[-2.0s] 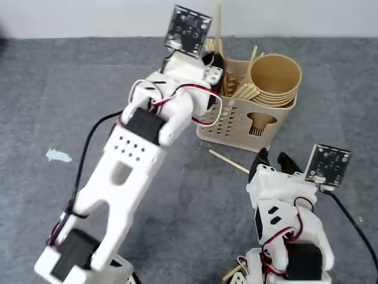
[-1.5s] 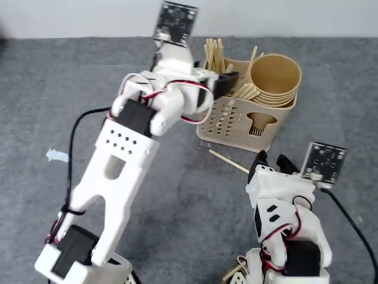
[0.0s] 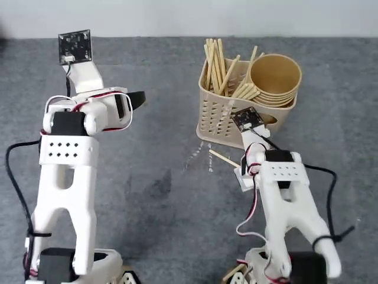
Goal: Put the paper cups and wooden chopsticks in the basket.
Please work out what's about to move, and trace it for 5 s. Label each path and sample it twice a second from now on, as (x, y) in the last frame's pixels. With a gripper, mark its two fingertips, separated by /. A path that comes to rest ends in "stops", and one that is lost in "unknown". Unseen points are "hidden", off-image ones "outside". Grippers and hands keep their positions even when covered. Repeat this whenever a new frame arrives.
wooden chopstick: (255, 176) (252, 179) (250, 184) (244, 192) (254, 181) (280, 164) (313, 144) (325, 145) (326, 146) (326, 146) (329, 148)
wooden chopstick: (268, 245) (268, 245) (268, 245) (268, 245) (268, 245) (268, 245) (268, 245) (268, 245) (268, 245) (267, 244) (263, 238)
left gripper: (100, 96)/(145, 94) (101, 98)/(145, 96) (101, 98)/(145, 95) (102, 98)/(145, 95) (124, 111)/(161, 111) (167, 137)/(195, 142) (220, 169)/(239, 182) (248, 207)/(259, 222) (271, 226)/(279, 240) (273, 226)/(281, 236) (266, 210)/(273, 219)
right gripper: (248, 179)/(265, 170) (246, 183)/(260, 174) (246, 184)/(253, 180) (239, 188)/(245, 185) (249, 169)/(256, 168) (270, 154)/(279, 155) (294, 146)/(306, 149) (308, 144)/(322, 145) (311, 144)/(324, 145) (311, 144)/(325, 145) (315, 145)/(328, 146)

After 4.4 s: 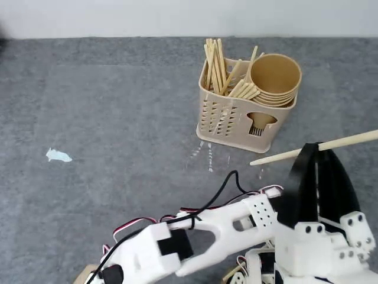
wooden chopstick: (326, 146) (328, 148) (330, 150) (332, 151) (332, 150) (332, 150) (335, 155) (337, 159) (337, 159) (327, 116) (274, 47)
wooden chopstick: (268, 245) (264, 239) (259, 233) (255, 228) (255, 228) (252, 226) (245, 210) hidden (190, 166) stops
left gripper: (274, 230)/(282, 240) (267, 213)/(275, 223) (261, 197)/(268, 206) (259, 190)/(266, 199) (267, 210)/(273, 221) (268, 215)/(272, 223) (265, 199)/(267, 203) (252, 166)/(255, 170) (216, 127)/(221, 130) (154, 116)/(159, 118) (120, 134)/(126, 136)
right gripper: (311, 144)/(324, 145) (314, 145)/(328, 146) (318, 146)/(331, 146) (320, 147)/(333, 146) (319, 145)/(332, 145) (320, 146)/(333, 145) (327, 150)/(339, 149) (333, 154)/(344, 152) (333, 154)/(344, 152) (318, 113)/(332, 114) (269, 42)/(278, 43)

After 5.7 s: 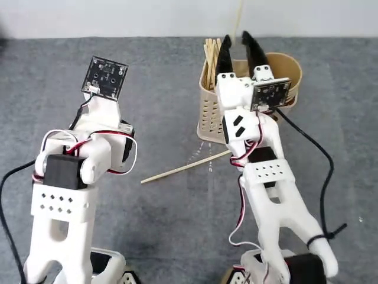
wooden chopstick: (234, 43) (232, 51) (232, 52) (232, 50) (233, 48) (234, 46) (232, 51) stops
wooden chopstick: (190, 166) (190, 166) (190, 166) (190, 166) (190, 166) (190, 166) (190, 166) (190, 166) (182, 172) (161, 173) (135, 174)
left gripper: (114, 149)/(119, 151) (136, 160)/(142, 163) (156, 162)/(162, 167) (176, 161)/(183, 167) (188, 160)/(196, 167) (185, 160)/(194, 167) (179, 170)/(188, 179) (172, 168)/(181, 180) (159, 180)/(164, 187) (136, 188)/(140, 192) (109, 192)/(114, 197)
right gripper: (228, 35)/(245, 31) (257, 51)/(266, 50) (283, 72)/(290, 72) (306, 94)/(315, 95) (321, 109)/(331, 111) (320, 109)/(330, 111) stops

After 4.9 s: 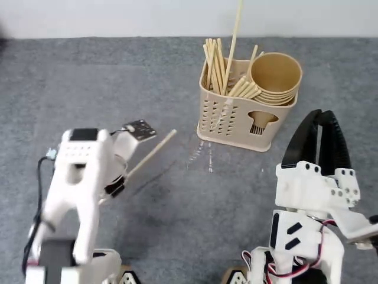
wooden chopstick: (133, 171) (143, 192) (167, 221) (167, 221) (167, 219) (167, 219) (167, 219) (167, 219) (166, 215) hidden (178, 92)
left gripper: (110, 191)/(114, 195) (103, 200)/(114, 208) (144, 183)/(155, 193) (187, 201)/(197, 214) (188, 194)/(197, 205) (188, 195)/(197, 206) (185, 199)/(193, 210) (182, 203)/(190, 214) (174, 207)/(178, 211) (169, 173)/(173, 177) (177, 91)/(182, 92)
right gripper: (320, 109)/(330, 111) (307, 109)/(317, 109) stops

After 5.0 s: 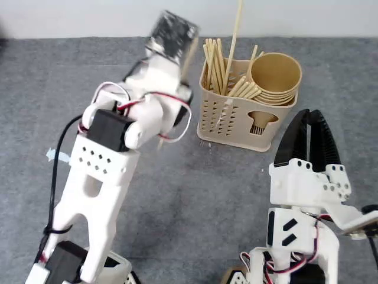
wooden chopstick: (232, 51) (232, 51) (232, 51) (242, 75) (241, 76) (239, 78) stops
wooden chopstick: (178, 92) hidden (204, 38) (206, 80) stops
left gripper: (177, 91)/(182, 92) (187, 0)/(193, 0) (200, 22)/(207, 24) (150, 22)/(184, 28) (130, 65)/(154, 69) (110, 108)/(123, 110) (96, 146)/(100, 146) (104, 165)/(108, 165) (111, 183)/(116, 184) (117, 199)/(122, 200) (116, 200)/(121, 201)
right gripper: (307, 109)/(317, 110) (307, 109)/(317, 110) (307, 109)/(317, 110) (305, 109)/(315, 111) (282, 124)/(290, 125) (258, 139)/(265, 139) (240, 154)/(245, 153) (241, 171)/(247, 170) (242, 189)/(248, 187) (245, 203)/(250, 202) (252, 205)/(258, 205)

